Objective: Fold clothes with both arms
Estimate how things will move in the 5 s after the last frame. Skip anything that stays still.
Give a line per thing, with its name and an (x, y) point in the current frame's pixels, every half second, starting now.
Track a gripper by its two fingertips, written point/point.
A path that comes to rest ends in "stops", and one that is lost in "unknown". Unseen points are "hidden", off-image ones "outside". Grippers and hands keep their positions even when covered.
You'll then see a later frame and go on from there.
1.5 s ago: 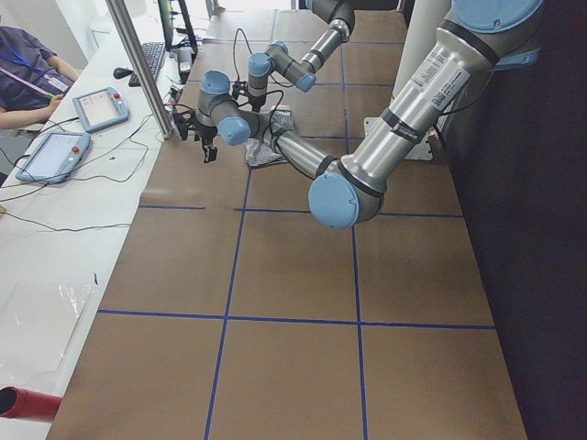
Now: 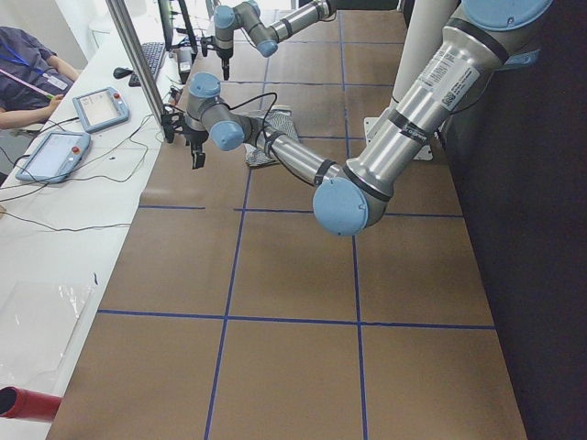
robot's left gripper: (192, 171)/(187, 149) (169, 210)/(175, 185) (162, 258)/(183, 233) (192, 290)/(212, 262) (218, 319)/(234, 289) (223, 320)/(234, 288) stops
robot's right gripper: (226, 76)/(225, 62) (239, 31)/(238, 22) outside outside (295, 0)/outside (291, 3)/outside (287, 4)/outside (288, 7)/(289, 1) stops

